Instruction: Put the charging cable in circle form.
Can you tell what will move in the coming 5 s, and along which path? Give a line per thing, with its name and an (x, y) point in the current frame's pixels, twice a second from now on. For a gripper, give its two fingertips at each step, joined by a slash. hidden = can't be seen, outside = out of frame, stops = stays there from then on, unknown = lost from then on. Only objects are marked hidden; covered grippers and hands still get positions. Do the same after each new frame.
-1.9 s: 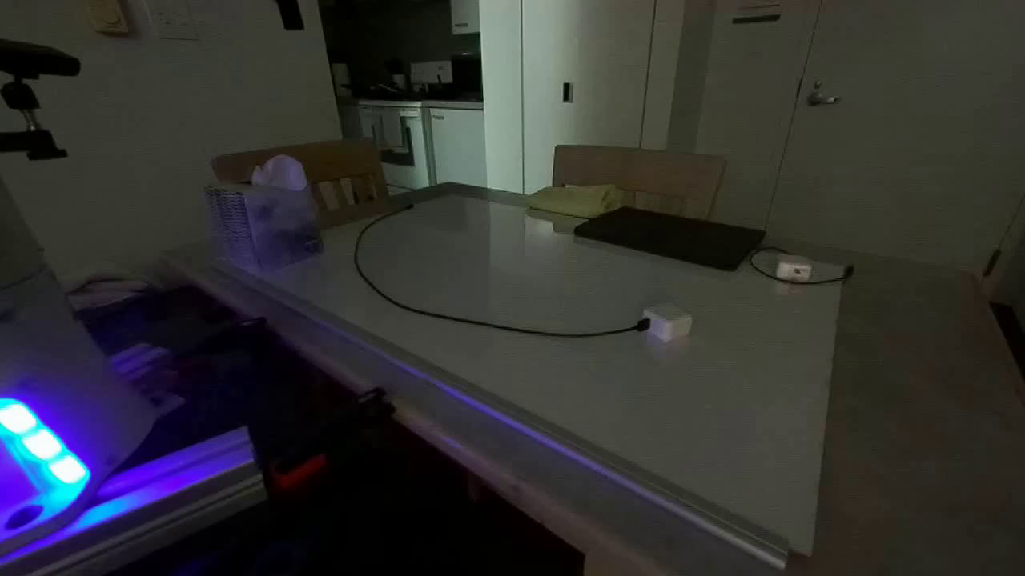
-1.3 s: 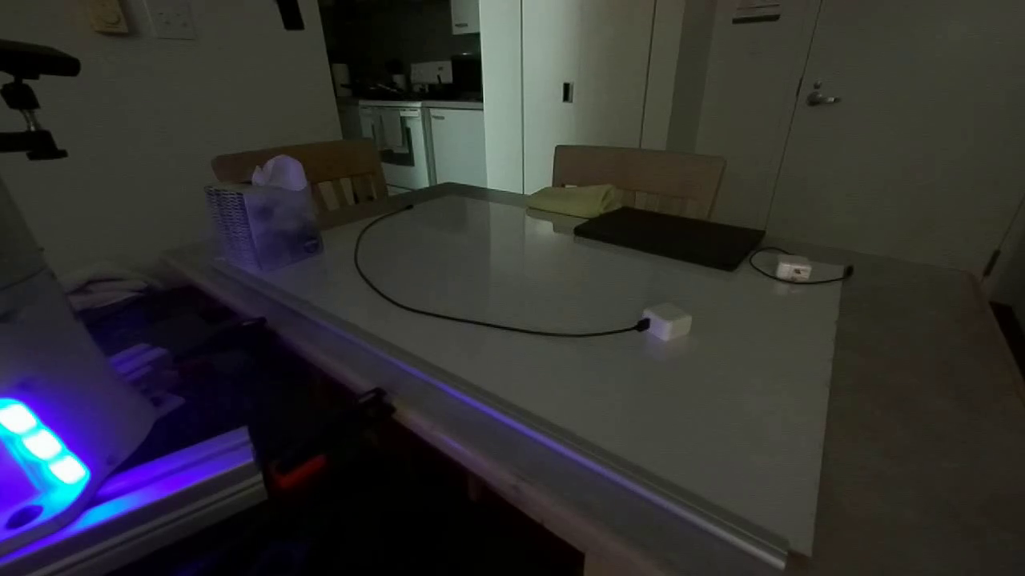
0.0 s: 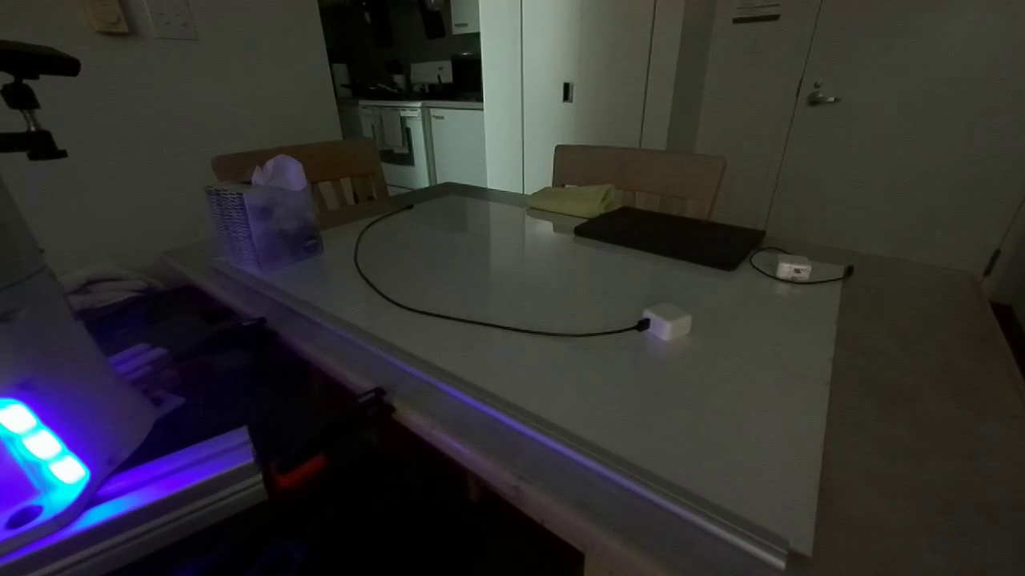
gripper: (439, 36)/(393, 45) (486, 45)/(455, 56) (514, 98)/(486, 99) (516, 109)/(487, 109) (526, 114)/(500, 113) (565, 150)/(530, 144) (611, 180)/(567, 172) (626, 214)/(583, 195) (627, 225)/(586, 205) (643, 224)/(591, 208) (658, 248)/(600, 232)

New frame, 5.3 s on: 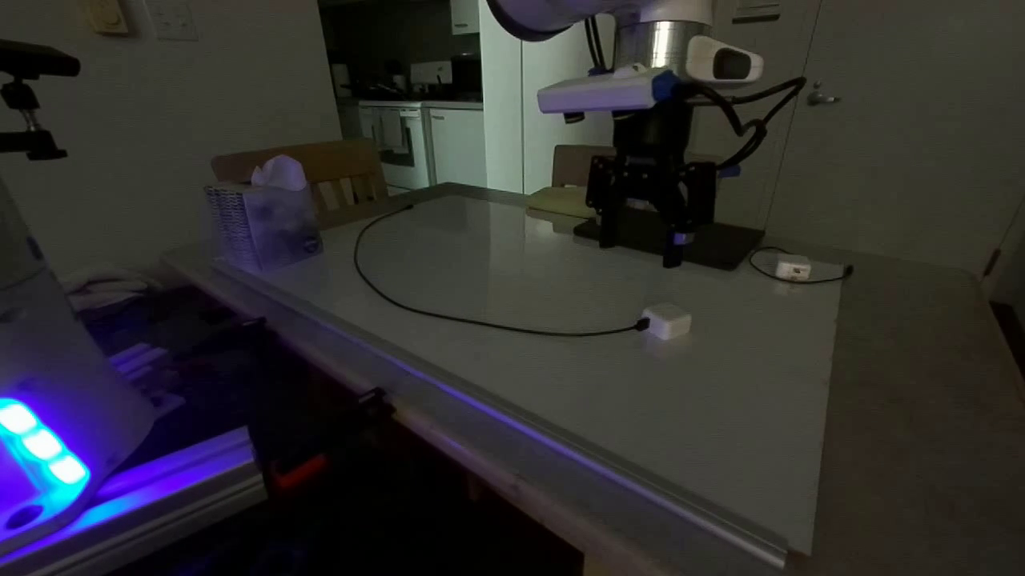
white charger block: (668, 322) (668, 322) (668, 322) (668, 322) (668, 322) (668, 322) (663, 319) (655, 315) (646, 310) (630, 302) (612, 294)
long black charging cable: (474, 294) (474, 294) (474, 294) (474, 294) (474, 294) (474, 294) (471, 293) (466, 291) (461, 289) (452, 286) (443, 283)
gripper: (673, 266)/(611, 250) (689, 305)/(623, 282) (684, 331)/(623, 297) (679, 318)/(623, 285) (689, 336)/(632, 302) (678, 341)/(628, 309) (685, 339)/(636, 306) (676, 338)/(641, 314) (663, 329)/(636, 312) (625, 306)/(598, 293) (623, 306)/(596, 292)

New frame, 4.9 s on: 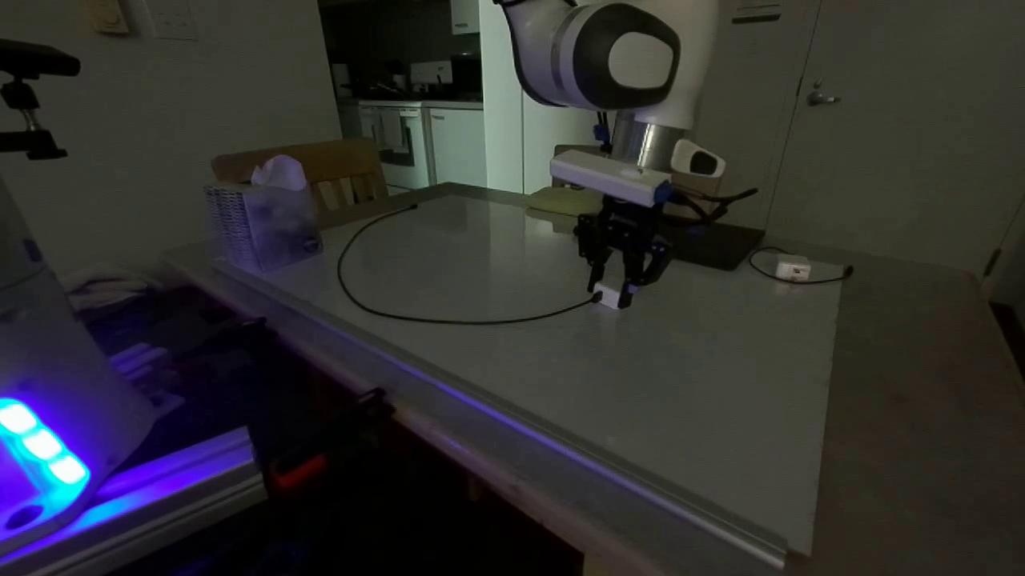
white charger block: (613, 294) (606, 288) (593, 281) (580, 273) (568, 265) (560, 258) (548, 254) (524, 250) (519, 250) (500, 247) (477, 246)
long black charging cable: (444, 283) (442, 282) (440, 279) (438, 277) (436, 275) (440, 270) (439, 267) (436, 263) (436, 262) stops
gripper: (623, 306)/(596, 293) (620, 299)/(589, 292) (607, 281)/(576, 280) (604, 279)/(573, 279) (580, 267)/(553, 271) (576, 259)/(553, 267) (560, 254)/(542, 262) (534, 247)/(523, 256) (531, 247)/(522, 255) (508, 242)/(506, 250) (487, 240)/(494, 247)

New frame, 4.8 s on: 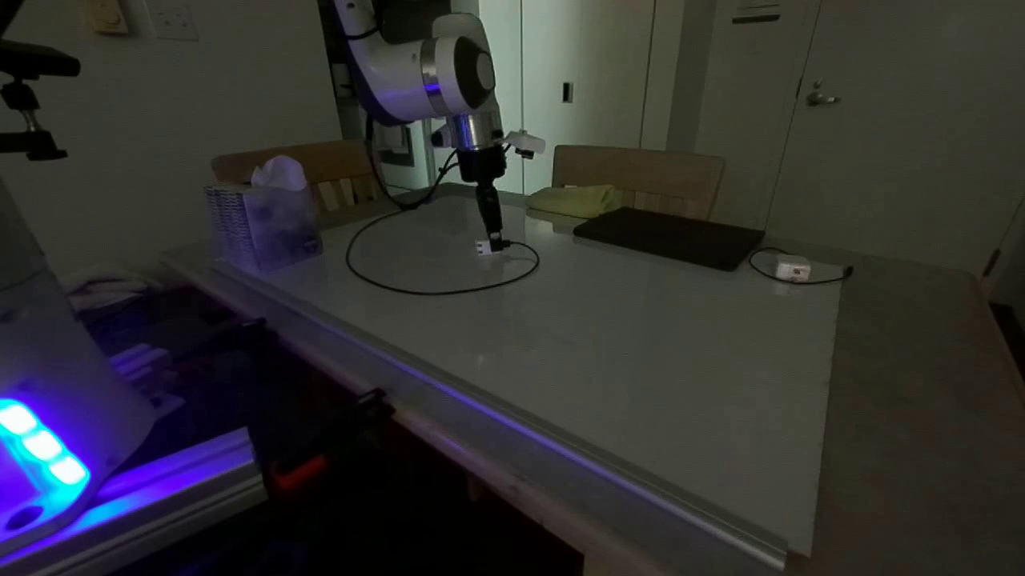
white charger block: (490, 246) (459, 245) (442, 246) stops
gripper: (494, 241)/(497, 248) (463, 239)/(475, 247) (445, 237)/(464, 247) (475, 202)/(482, 222) (482, 185)/(482, 206) (484, 182)/(479, 204) (472, 184)/(460, 207) (458, 185)/(439, 209) (459, 176)/(432, 196) (462, 174)/(433, 192) (454, 183)/(416, 195)

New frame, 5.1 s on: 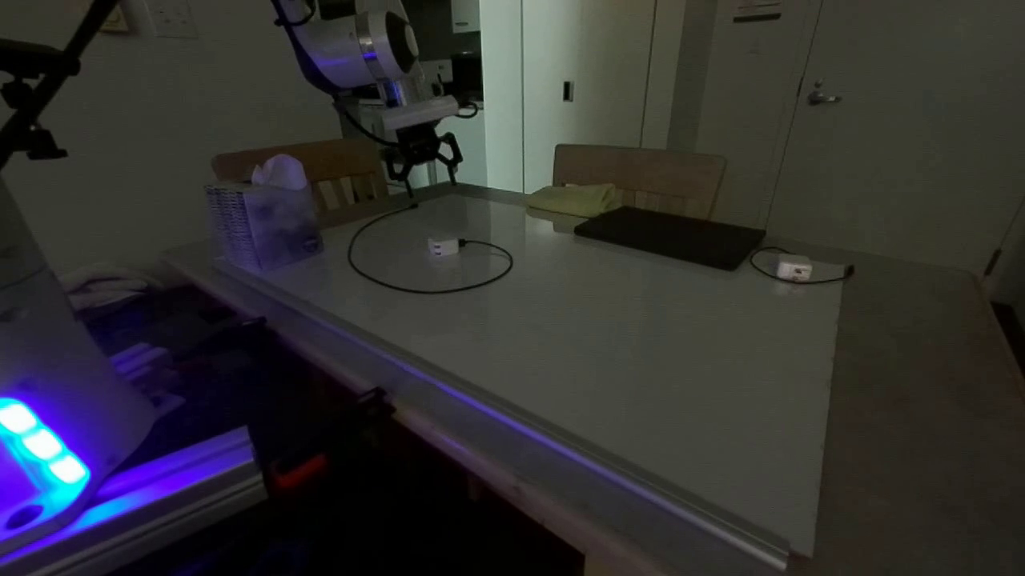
gripper: (451, 184)/(413, 196) (433, 199)/(397, 205) (428, 195)/(393, 197) (433, 199)/(400, 200) (436, 204)/(405, 204) (436, 205)/(415, 205) (429, 205)/(425, 205) (446, 196)/(446, 196) (489, 178)/(489, 178) (488, 185)/(488, 185) (501, 194)/(501, 194)

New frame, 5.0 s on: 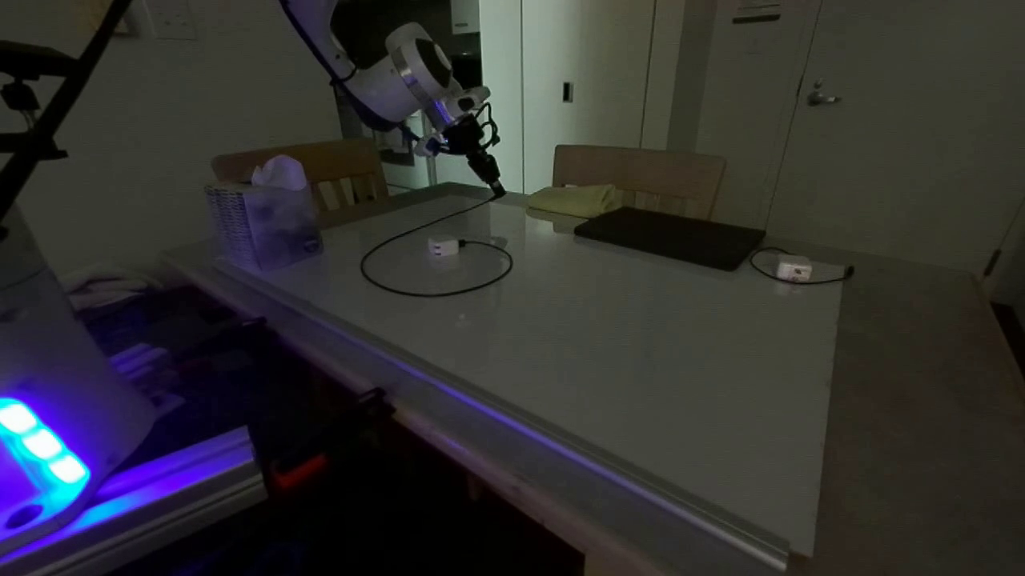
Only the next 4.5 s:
gripper: (501, 194)/(501, 194) (514, 214)/(514, 214) (521, 223)/(521, 223) (523, 227)/(523, 227) (536, 241)/(537, 241) (547, 254)/(548, 254) (534, 264)/(534, 264) (531, 270)/(532, 270) (514, 276)/(515, 276) (495, 277)/(506, 279)

